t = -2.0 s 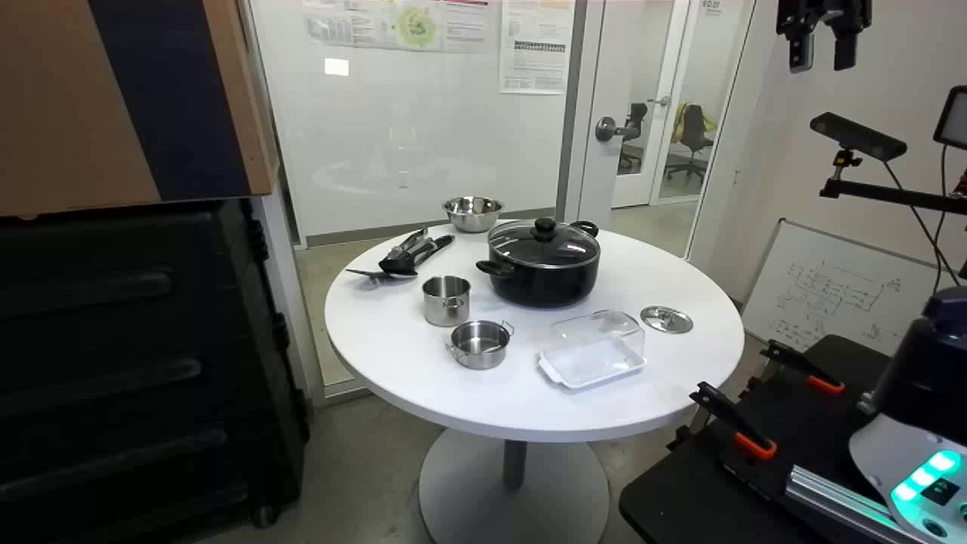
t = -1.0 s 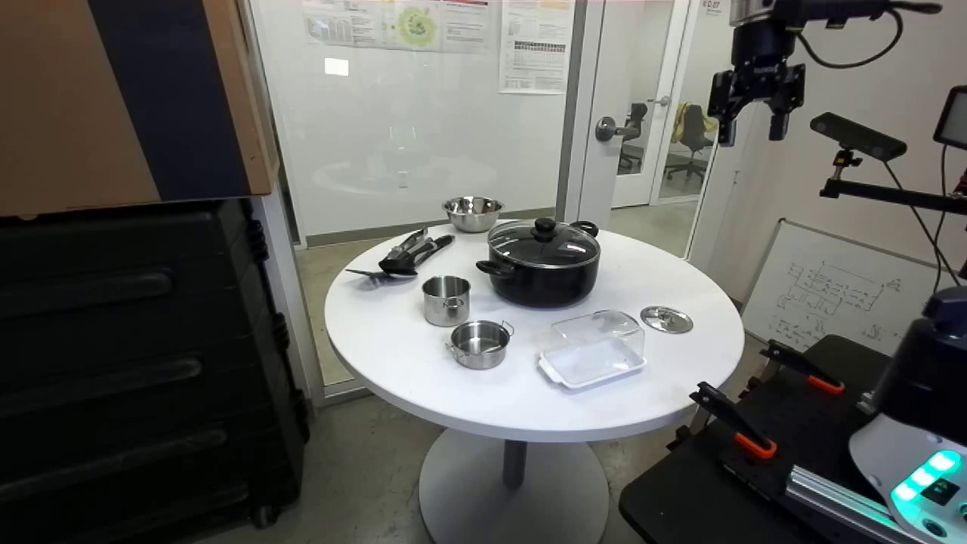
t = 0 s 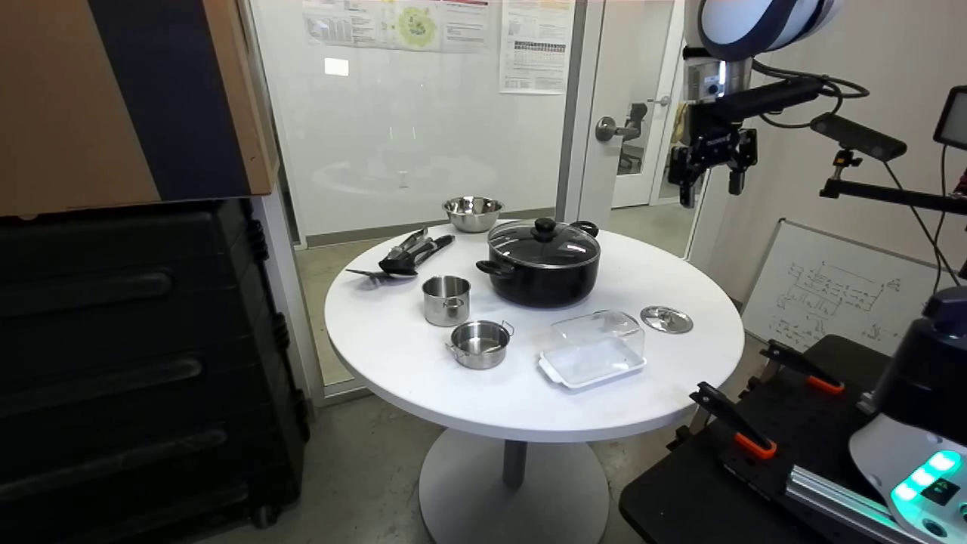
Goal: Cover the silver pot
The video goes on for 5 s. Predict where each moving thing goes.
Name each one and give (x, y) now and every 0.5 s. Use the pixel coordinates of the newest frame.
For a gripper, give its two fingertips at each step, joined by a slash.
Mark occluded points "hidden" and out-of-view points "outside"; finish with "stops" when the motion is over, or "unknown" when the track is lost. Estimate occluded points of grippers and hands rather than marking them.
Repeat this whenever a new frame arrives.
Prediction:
gripper: (733, 193)/(689, 207) (726, 202)/(683, 215) (691, 247)/(652, 256) (671, 286)/(632, 296) (655, 290)/(617, 301) (654, 294)/(615, 305) (644, 305)/(606, 317) (639, 307)/(600, 317) (634, 311)/(595, 320) stops

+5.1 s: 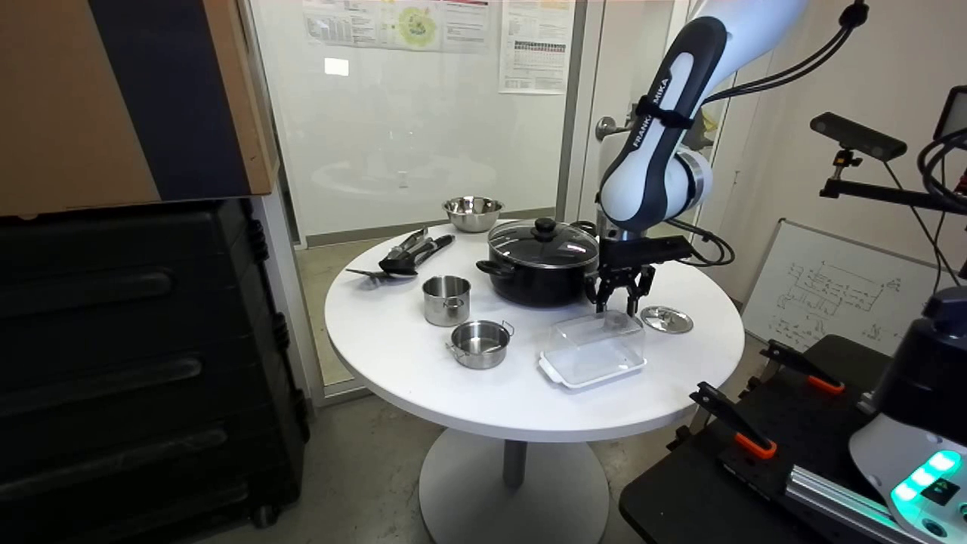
small silver pot lid: (613, 322) (615, 322) (612, 308) (602, 293) (573, 286) (537, 297) (502, 318) (480, 333) stops
gripper: (630, 315)/(602, 319) (620, 315)/(612, 317) (618, 311)/(610, 312) (611, 283)/(603, 285) (582, 279)/(574, 281) (535, 280)/(528, 283) (500, 306)/(494, 310) (482, 324)/(475, 329) stops

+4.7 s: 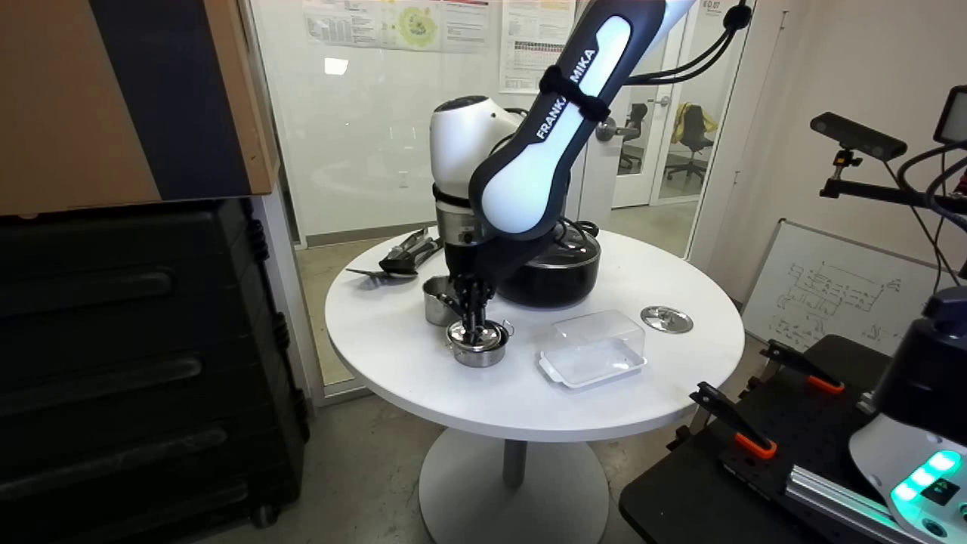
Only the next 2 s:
gripper: (476, 323)/(470, 328) (480, 324)/(473, 329) (487, 323)/(475, 332) (498, 309)/(468, 331) (526, 291)/(491, 313)

